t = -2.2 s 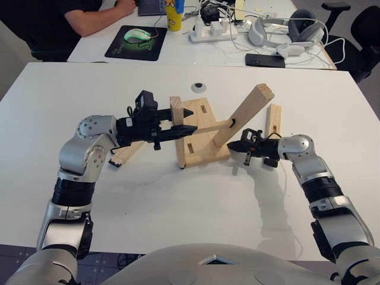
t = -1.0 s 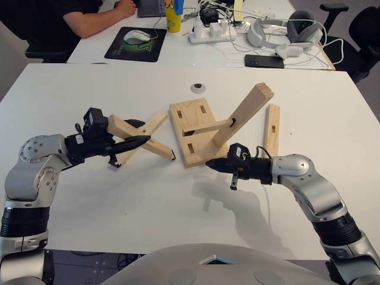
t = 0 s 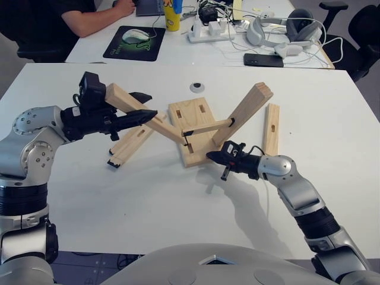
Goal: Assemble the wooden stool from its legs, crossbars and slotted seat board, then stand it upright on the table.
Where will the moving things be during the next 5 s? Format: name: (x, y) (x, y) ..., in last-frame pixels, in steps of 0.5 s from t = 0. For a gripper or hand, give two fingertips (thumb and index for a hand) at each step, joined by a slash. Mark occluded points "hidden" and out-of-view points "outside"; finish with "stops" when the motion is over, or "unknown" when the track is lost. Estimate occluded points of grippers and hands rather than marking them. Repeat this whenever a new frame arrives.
wooden stool leg: (242, 115) (240, 116) (239, 118) (239, 118) (238, 119) (237, 120) (238, 122) (239, 123) (238, 122) (234, 121) (232, 121)
wooden stool leg: (146, 115) (151, 123) (157, 123) (159, 124) (161, 125) (163, 125) (167, 125) (171, 124) (170, 123) (168, 121) (165, 119)
short wooden crossbar: (208, 128) (206, 128) (204, 128) (204, 128) (203, 129) (202, 130) (202, 130) (203, 130) (202, 129) (199, 127) (197, 127)
left gripper: (153, 97)/(158, 112) (158, 107)/(163, 122) (163, 108)/(169, 122) (167, 109)/(172, 124) (170, 110)/(174, 126) (173, 113)/(175, 128) (178, 114)/(181, 130) (183, 114)/(186, 131) (182, 110)/(185, 130) (170, 90)/(174, 109) (149, 51)/(153, 61)
right gripper: (206, 156)/(207, 153) (204, 156)/(204, 153) (202, 156)/(202, 154) (202, 156)/(202, 154) (201, 157)/(201, 154) (199, 158)/(200, 155) (198, 158)/(199, 156) (197, 158)/(198, 155) (194, 157)/(195, 154) (192, 155)/(192, 153) (190, 154)/(191, 152)

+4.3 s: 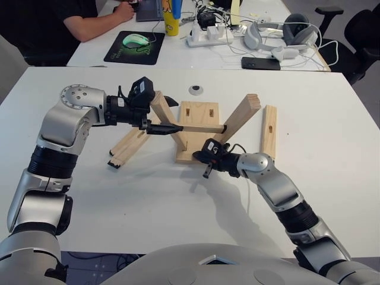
slotted wooden seat board: (197, 131) (196, 130) (195, 130) (195, 128) (196, 126) (197, 123) (198, 122) (196, 122) (194, 121) stops
wooden stool leg: (235, 121) (233, 121) (231, 121) (230, 119) (230, 116) (230, 113) (229, 111) (228, 110) (227, 108) stops
wooden stool leg: (169, 121) (166, 120) (164, 119) (164, 116) (166, 112) (167, 109) (167, 107) (167, 107) stops
short wooden crossbar: (200, 128) (198, 127) (196, 126) (196, 124) (197, 120) (197, 117) (198, 116) stops
left gripper: (179, 105)/(183, 128) (157, 67)/(161, 81) (136, 28)/(140, 33) (140, 19)/(144, 20) (161, 30)/(164, 32) (182, 41)/(185, 43) outside outside outside (188, 45)/(192, 47) (153, 44)/(157, 45)
right gripper: (192, 156)/(193, 153) (190, 155)/(191, 152) (188, 154)/(190, 151) (188, 151)/(189, 149) (189, 147)/(190, 145) (189, 144)/(190, 142) (189, 142)/(190, 140) (189, 142)/(190, 140) (189, 142)/(190, 140) (190, 142)/(191, 140) (189, 139)/(191, 137)
human hand: (117, 7)/(128, 2) (117, 7)/(128, 2) (117, 7)/(128, 2) (118, 7)/(129, 3) (119, 9)/(130, 4) (121, 10)/(132, 5) stops

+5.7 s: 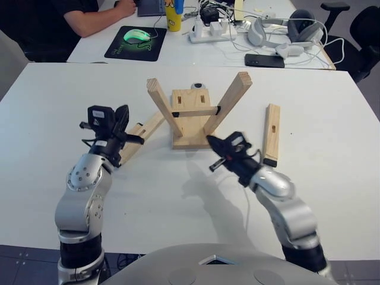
slotted wooden seat board: (193, 118) (192, 118) (192, 117) (191, 117) (191, 116) (191, 115) (191, 114) (187, 117) (179, 125) (172, 148) (170, 163)
wooden stool leg: (227, 103) (227, 103) (224, 104) (222, 104) (220, 104) (219, 103) (219, 102) (204, 107) (171, 120) (136, 142) (114, 155)
wooden stool leg: (165, 107) (164, 107) (162, 105) (160, 104) (158, 102) (158, 100) (158, 99) (150, 96) (134, 90) (132, 100) (135, 106)
short wooden crossbar: (196, 112) (195, 112) (193, 111) (191, 110) (189, 109) (189, 108) (188, 107) (177, 107) (153, 109) (138, 125) (131, 135)
wooden stool leg: (138, 139) (138, 139) (138, 139) (138, 139) (138, 139) (138, 139) (138, 139) (135, 139) (128, 138) (126, 137) (125, 136)
short wooden crossbar: (125, 139) (125, 139) (125, 139) (125, 139) (125, 139) (125, 139) (125, 139) (123, 138) (118, 138) stops
left gripper: (125, 105)/(128, 106) (119, 106)/(122, 106) (102, 97)/(105, 97) (85, 88)/(88, 88) (68, 80)/(72, 79) (83, 82)/(86, 82) (97, 84)/(100, 84) (106, 86)/(109, 87) (102, 88)/(105, 89) (102, 89)/(105, 89) (105, 109)/(108, 110)
right gripper: (206, 137)/(208, 135) (240, 125)/(243, 123) (260, 115)/(263, 114) (280, 105)/(284, 104) (300, 96)/(304, 95) (268, 102)/(270, 101) (235, 108)/(237, 106) (202, 124)/(203, 122) (197, 125)/(198, 122) (175, 135)/(176, 133) (166, 153)/(167, 151)

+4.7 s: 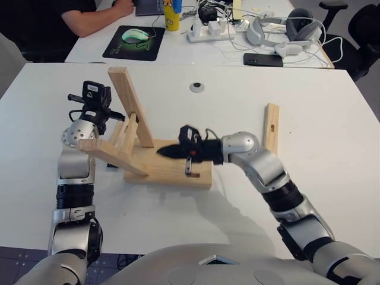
slotted wooden seat board: (169, 163) (171, 164) (173, 165) (175, 164) (178, 160) (182, 156) (186, 151) (189, 145) (191, 141) stops
wooden stool leg: (113, 157) (115, 154) (116, 152) (121, 144) (130, 128) (138, 112) (152, 99) (166, 90) (175, 84) (166, 85) (163, 85)
wooden stool leg: (131, 107) (137, 106) (143, 106) (153, 103) (169, 98) (185, 93) (202, 91) (216, 90) (226, 88) (218, 83) (215, 82)
short wooden crossbar: (129, 136) (133, 134) (137, 132) (143, 127) (154, 117) (164, 107) (177, 100) (191, 95) (200, 91) (192, 89) (190, 89)
left gripper: (103, 89)/(106, 90) (107, 123)/(109, 124) (110, 157)/(112, 159) (120, 174)/(121, 176) (136, 165)/(138, 167) (153, 157)/(155, 159) (161, 147)/(162, 149) (165, 140)/(167, 142) (169, 135)/(170, 137) (165, 138)/(166, 141) (164, 138)/(165, 140)
right gripper: (156, 153)/(157, 150) (173, 153)/(173, 151) (189, 154)/(190, 152) (200, 156)/(200, 154) (201, 158)/(202, 156) (203, 160)/(203, 158) (203, 161)/(204, 159) (201, 160)/(202, 158) (200, 158)/(200, 155) (204, 154)/(205, 152) (205, 154)/(206, 151)
human hand: (116, 2)/(128, 0) (118, 2)/(129, 0) (120, 3)/(131, 0) (122, 5)/(133, 1) (123, 9)/(134, 4) (124, 12)/(136, 8) (125, 13)/(136, 8) (123, 12)/(134, 7) (120, 10)/(132, 5) (119, 7)/(130, 2) (118, 5)/(130, 1)

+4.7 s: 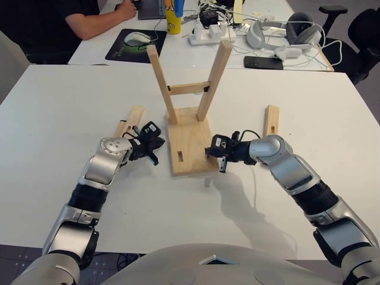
wooden stool leg: (214, 81) (216, 82) (218, 83) (222, 85) stops
short wooden crossbar: (189, 88) (190, 89) (191, 90) (195, 90) stops
wooden stool leg: (271, 135) (271, 135) (271, 135) (271, 135) (271, 135) (271, 135) (271, 135) (271, 135) (271, 135) (266, 136) (258, 138)
left gripper: (164, 140)/(165, 142) (165, 136)/(166, 139) (165, 133)/(166, 136) (167, 129)/(168, 132) (163, 132)/(164, 134) (159, 118)/(160, 121) (106, 114)/(115, 119) (108, 124)/(114, 127) (109, 127)/(113, 129) (110, 125)/(114, 127) (113, 124)/(116, 126)
right gripper: (206, 153)/(207, 150) (204, 155)/(205, 152) (203, 157)/(203, 154) (201, 158)/(201, 156) (200, 158)/(201, 156) (198, 133)/(199, 131) (204, 132)/(205, 129) (241, 116)/(244, 114) (268, 121)/(272, 121) (270, 135)/(276, 135) (258, 147)/(270, 146)

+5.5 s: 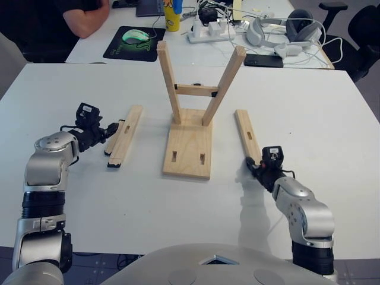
short wooden crossbar: (115, 137) (115, 137) (115, 137) (115, 137) (110, 115) (105, 92) (96, 56) (122, 8) (190, 25) (202, 43) (205, 51)
wooden stool leg: (250, 141) (237, 155) stops
left gripper: (115, 123)/(119, 125) (121, 124)/(124, 126) (115, 120)/(119, 121) (103, 133)/(116, 137) (99, 115)/(112, 119) (95, 97)/(108, 102) (87, 61)/(102, 66) (112, 9)/(131, 15) (177, 31)/(191, 44) (188, 50)/(200, 62) (192, 55)/(203, 68)
right gripper: (246, 158)/(263, 156) (234, 173)/(252, 171) (244, 149)/(270, 145) (265, 109)/(294, 107) (271, 101)/(300, 102) (277, 92)/(305, 96) (272, 64)/(301, 69) (232, 0)/(259, 0) (214, 0)/(232, 0) (216, 2)/(229, 0) (221, 8)/(232, 2)

